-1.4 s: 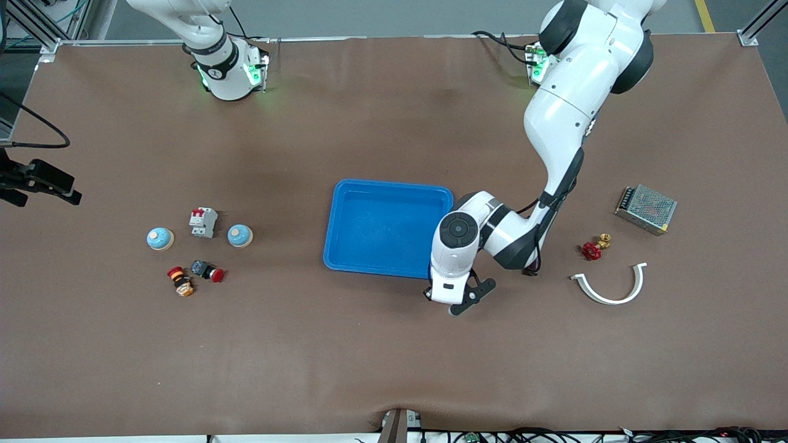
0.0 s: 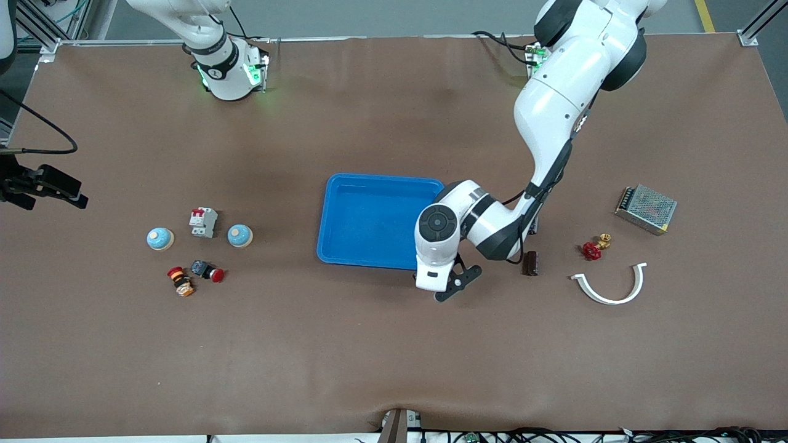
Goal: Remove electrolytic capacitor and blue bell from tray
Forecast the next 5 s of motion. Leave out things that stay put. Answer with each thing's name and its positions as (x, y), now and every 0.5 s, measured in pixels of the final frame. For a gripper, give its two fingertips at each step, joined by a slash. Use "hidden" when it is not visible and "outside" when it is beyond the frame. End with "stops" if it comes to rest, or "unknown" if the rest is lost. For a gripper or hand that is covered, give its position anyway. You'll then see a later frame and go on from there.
robot's left gripper: (436, 275)/(436, 275) (441, 279)/(441, 279) (479, 286)/(479, 286) (526, 270)/(526, 270) (568, 241)/(568, 241) (564, 232)/(564, 232) (567, 228)/(567, 228) (608, 235)/(609, 235) (641, 234)/(641, 234) (656, 229)/(656, 229) (690, 208)/(690, 208)

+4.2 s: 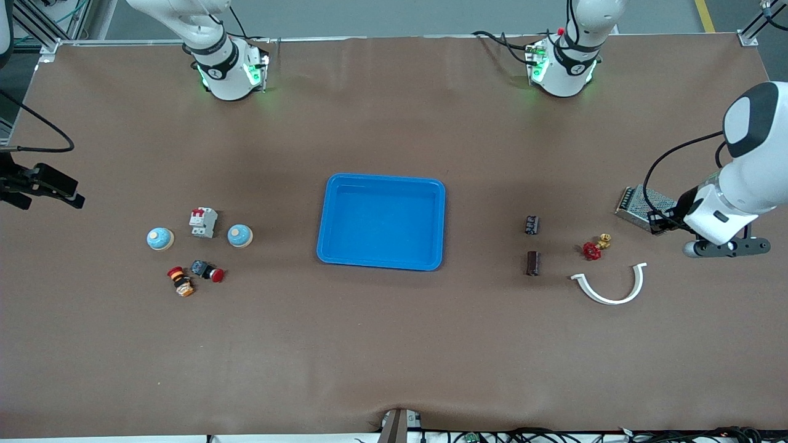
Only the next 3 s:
robot's left gripper: (655, 231)/(655, 231) (669, 223)/(669, 223) (704, 187)/(716, 186) (683, 164)/(726, 164) (688, 139)/(744, 142) (686, 146)/(742, 150) (687, 145)/(743, 150)

